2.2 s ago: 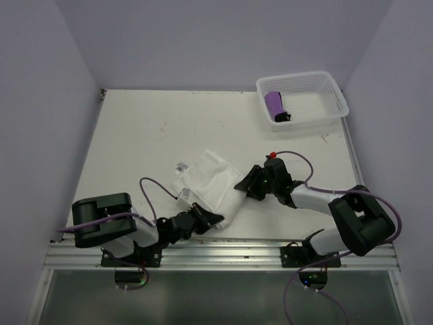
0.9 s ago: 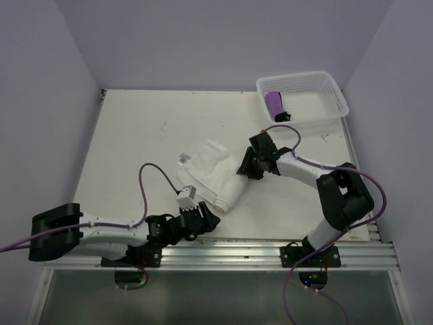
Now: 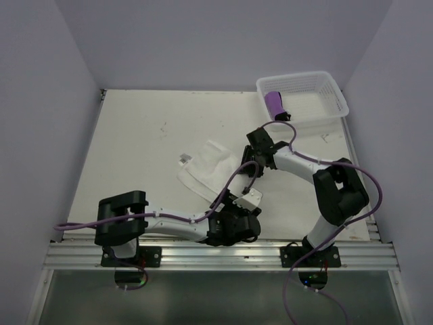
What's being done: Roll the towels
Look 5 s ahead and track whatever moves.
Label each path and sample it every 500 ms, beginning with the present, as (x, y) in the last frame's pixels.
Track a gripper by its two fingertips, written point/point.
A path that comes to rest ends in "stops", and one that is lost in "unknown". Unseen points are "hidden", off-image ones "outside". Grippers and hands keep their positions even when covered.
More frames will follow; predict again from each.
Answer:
white towel: (212, 175) (212, 175) (212, 175) (214, 176) (215, 177) (216, 177) (217, 182) (221, 187) stops
robot's left gripper: (223, 195)/(243, 207) (224, 197)/(241, 210) (222, 197)/(237, 208) (223, 199)/(229, 202) (223, 199)/(224, 200) (223, 205)/(224, 205) (222, 209)/(223, 209) (223, 213)/(224, 213) (222, 219)/(223, 219) stops
robot's right gripper: (240, 173)/(246, 175) (240, 173)/(246, 175) (240, 174)/(247, 175) (240, 173)/(247, 175) (240, 174)/(247, 175) (240, 178)/(251, 181) (239, 181)/(252, 185) (240, 183)/(254, 187) (261, 171)/(276, 175) (266, 158)/(275, 160) (230, 163)/(230, 163)

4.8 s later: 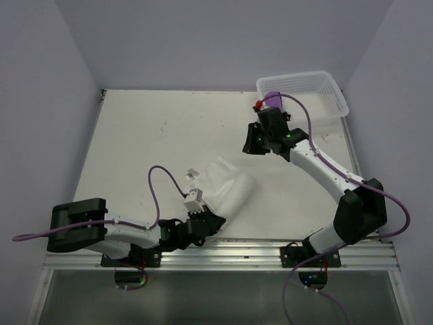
white towel: (223, 190) (223, 190) (223, 190) (224, 191) (226, 192) (229, 193) (233, 192) (236, 191) stops
robot's left gripper: (222, 219)/(223, 219) (222, 219)/(223, 219) (221, 220)/(223, 220) (219, 223)/(220, 222) (223, 223)/(224, 222) (227, 223)/(228, 222) (235, 220)/(235, 220) (235, 219)/(236, 219) stops
robot's right gripper: (243, 150)/(246, 150) (226, 173)/(226, 173) (227, 177)/(227, 177) (226, 172)/(227, 171) (224, 166)/(231, 165) (238, 161)/(244, 160) (250, 183)/(254, 183) (249, 189)/(252, 189) (249, 190)/(251, 190) (249, 197)/(250, 197) (246, 197)/(247, 197)

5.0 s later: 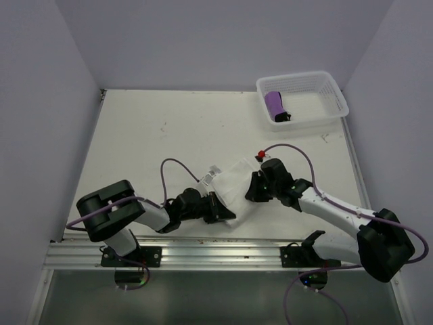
white towel: (236, 190) (235, 190) (234, 190) (231, 187) (229, 186) (229, 185) (229, 185) (238, 182) (253, 183) (263, 184) (266, 185)
robot's left gripper: (233, 216)/(234, 215) (223, 215)/(232, 213) (213, 198)/(226, 200) (228, 200)/(244, 210) (224, 203)/(240, 215) (223, 205)/(238, 217) (227, 208)/(231, 211) (232, 206)/(233, 207) (241, 206)/(241, 206) (253, 207)/(253, 208) (255, 207)/(256, 207)
robot's right gripper: (246, 197)/(247, 197) (243, 194)/(244, 194) (241, 192)/(242, 192) (239, 190)/(241, 190) (238, 189)/(240, 189) (237, 189)/(239, 189) (237, 189)/(239, 189) (238, 185)/(243, 185) (244, 183)/(253, 182) (266, 171)/(281, 172) (280, 182)/(302, 192)

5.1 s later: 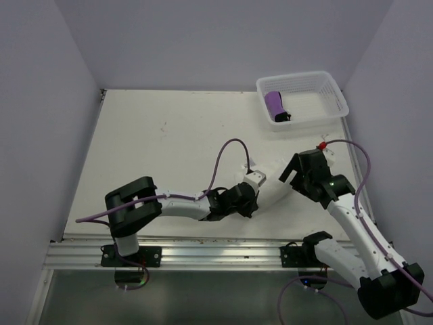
white towel: (266, 185) (266, 185) (263, 185) (247, 186) (238, 192) (242, 197) (252, 202) (256, 203) (259, 201) (260, 198) (257, 193)
robot's left gripper: (255, 207)/(255, 207) (254, 207)/(254, 207) (253, 206)/(254, 206) (245, 209)/(246, 209) (244, 215)/(245, 215) (242, 219)/(243, 219) (246, 226)/(247, 226) (247, 226)/(248, 226) (250, 224)/(250, 224) (255, 218)/(256, 218) (254, 215)/(256, 216)
robot's right gripper: (282, 177)/(303, 190) (275, 179)/(292, 193) (277, 183)/(283, 190) (257, 178)/(263, 183) (245, 179)/(259, 182) (245, 179)/(263, 181) (250, 167)/(266, 168) (252, 164)/(269, 164) (266, 176)/(287, 179) (259, 200)/(280, 207) (260, 198)/(267, 201)

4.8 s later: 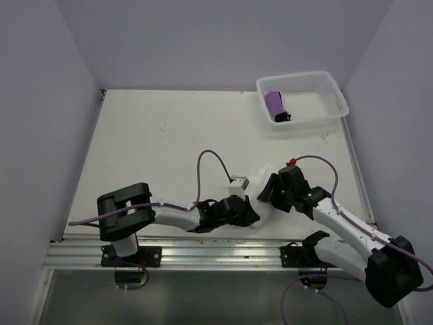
white towel: (260, 195) (248, 189) (232, 186) (232, 186) (234, 186) (238, 185) (241, 184) (244, 184) (243, 184) (241, 185) (238, 184)
robot's left gripper: (256, 216)/(257, 217) (228, 212)/(234, 213) (210, 203)/(216, 203) (217, 187)/(217, 187) (224, 187)/(224, 187) (226, 186)/(226, 186) (227, 186)/(227, 186) (228, 186)/(228, 186) (228, 188)/(228, 188) (220, 192)/(222, 192) (231, 196)/(246, 205)
robot's right gripper: (259, 198)/(272, 204) (255, 194)/(262, 196) (238, 191)/(243, 190) (234, 191)/(243, 189) (237, 187)/(252, 184) (244, 180)/(261, 179) (243, 175)/(258, 173) (254, 173)/(258, 172) (255, 173)/(260, 173) (251, 173)/(255, 173) (249, 173)/(254, 173)

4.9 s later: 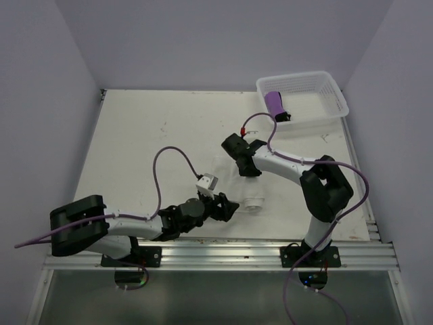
white towel: (239, 184) (234, 184) (231, 184) (230, 184) (229, 184) (228, 184) (228, 184) (227, 184) (224, 185) (220, 186) (215, 187)
robot's left gripper: (225, 197)/(238, 203) (247, 191)/(264, 201) (249, 195)/(250, 195) (241, 197)/(241, 197) (233, 199)/(233, 199) (229, 199)/(229, 199) (224, 203)/(224, 203) (222, 202)/(222, 202) (219, 202)/(219, 202) (217, 204)/(217, 204) (212, 205)/(212, 205)
robot's right gripper: (250, 173)/(254, 173) (247, 174)/(252, 174) (247, 174)/(252, 174) (243, 173)/(257, 174) (244, 173)/(259, 175) (244, 174)/(254, 175) (246, 157)/(264, 158) (251, 153)/(269, 156) (241, 179)/(255, 186) (224, 189)/(238, 195) (221, 187)/(234, 193)

